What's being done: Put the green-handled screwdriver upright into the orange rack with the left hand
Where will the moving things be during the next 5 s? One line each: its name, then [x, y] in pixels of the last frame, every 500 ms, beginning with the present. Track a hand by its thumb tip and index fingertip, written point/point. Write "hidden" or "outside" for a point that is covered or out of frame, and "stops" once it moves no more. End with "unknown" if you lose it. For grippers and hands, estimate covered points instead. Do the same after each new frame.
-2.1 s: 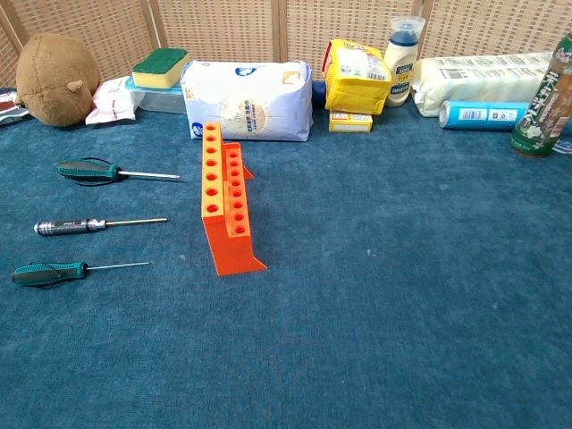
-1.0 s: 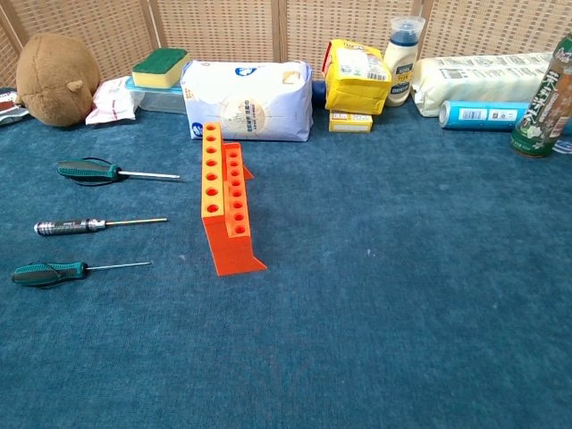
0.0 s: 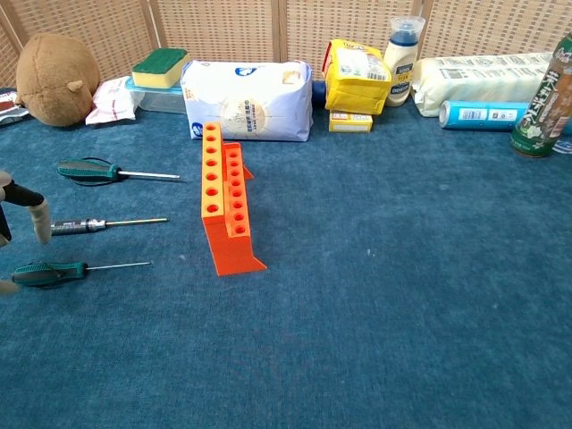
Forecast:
green-handled screwdriver: [61, 273] [61, 273] [61, 273] [61, 272] [62, 269] [54, 249] [34, 160] [30, 54] [75, 37] [135, 67] [161, 88]
left robot hand: [16, 288]/[45, 240] [24, 289]/[49, 243] [30, 290]/[54, 249] [34, 290]/[58, 255] [41, 284]/[63, 258] [30, 261]/[55, 238] [7, 164]/[31, 143] [0, 46]/[13, 24] outside [118, 37]/[141, 28] [147, 63]/[170, 57]

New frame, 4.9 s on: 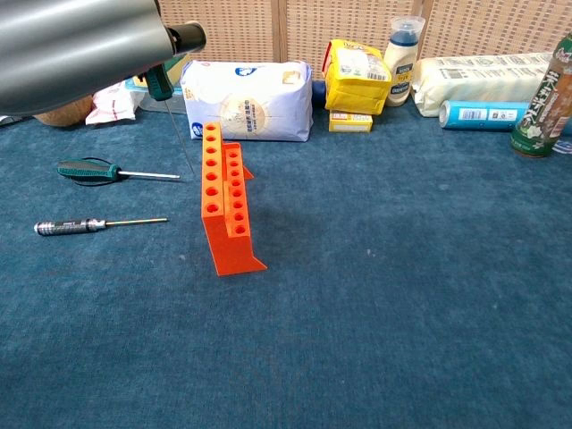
green-handled screwdriver: [157, 84] [172, 104] [176, 115] [180, 124] [188, 135] [192, 142] [190, 161] [197, 176] [203, 186] [200, 190] [199, 190]
left robot hand: [143, 58]/[166, 52] [159, 79]/[181, 74] [164, 92]/[186, 86] [169, 102]/[191, 97] [176, 113]/[199, 109] [181, 121]/[205, 117] [180, 145]/[205, 141] [187, 162]/[218, 152] [190, 170]/[237, 148] [167, 113]/[243, 83] outside

